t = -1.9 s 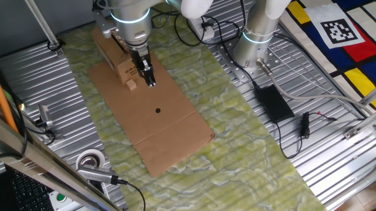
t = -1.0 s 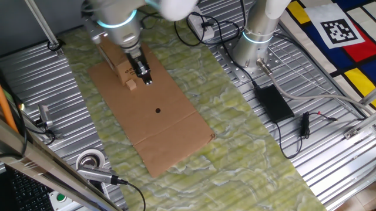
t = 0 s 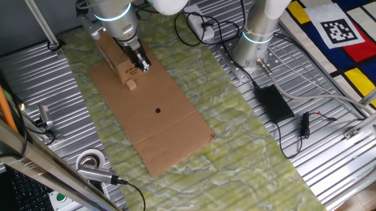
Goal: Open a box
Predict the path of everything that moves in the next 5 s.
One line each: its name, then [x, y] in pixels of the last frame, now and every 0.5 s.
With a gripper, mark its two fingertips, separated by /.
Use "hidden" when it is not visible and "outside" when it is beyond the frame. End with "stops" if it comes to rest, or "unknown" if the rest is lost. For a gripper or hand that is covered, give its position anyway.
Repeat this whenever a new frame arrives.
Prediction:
gripper: [145, 71]/[145, 71] [142, 64]/[142, 64] [138, 58]/[138, 58] [127, 56]/[127, 56] [124, 56]/[124, 56] [122, 57]/[122, 57] [118, 55]/[118, 55] [111, 50]/[111, 50] [101, 53]/[101, 53] [98, 57]/[98, 57] [99, 62]/[99, 62]

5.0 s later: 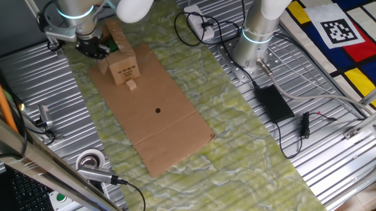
gripper: [99, 62]/[99, 62] [101, 63]/[101, 63] [100, 55]/[100, 55] [102, 51]/[102, 51] [113, 49]/[113, 49] [118, 45]/[118, 45] [127, 39]/[127, 39] [139, 38]/[139, 38] [139, 43]/[139, 43] [137, 47]/[137, 47] [138, 40]/[138, 40]

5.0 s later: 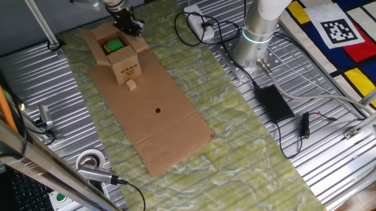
gripper: [138, 40]/[138, 40] [125, 41]/[125, 41] [118, 47]/[118, 47] [118, 48]/[118, 48] [119, 48]/[119, 48] [118, 50]/[118, 50] [118, 50]/[118, 50] [117, 47]/[117, 47] [115, 41]/[115, 41] [113, 39]/[113, 39] [111, 37]/[111, 37]

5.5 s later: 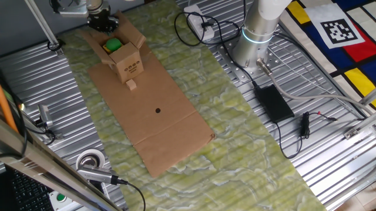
gripper: [110, 35]/[110, 35] [107, 31]/[107, 31] [105, 23]/[105, 23] [103, 19]/[103, 19] [101, 23]/[101, 23] [101, 24]/[101, 24] [98, 20]/[98, 20] [101, 25]/[101, 25] [109, 36]/[109, 36] [117, 45]/[117, 45] [121, 51]/[121, 51]

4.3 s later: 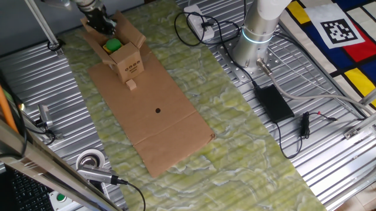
gripper: [114, 41]/[114, 41] [120, 49]/[120, 49] [121, 51]/[121, 51] [122, 49]/[122, 49] [123, 48]/[123, 48] [124, 47]/[124, 47] [124, 49]/[124, 49] [124, 50]/[124, 50] [124, 50]/[124, 50] [124, 50]/[124, 50] [127, 51]/[127, 51]

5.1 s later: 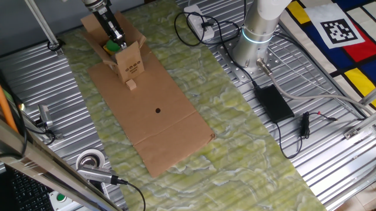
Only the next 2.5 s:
gripper: [127, 51]/[127, 51] [128, 59]/[128, 59] [130, 60]/[130, 60] [132, 60]/[132, 60] [131, 55]/[131, 55] [128, 45]/[128, 45]

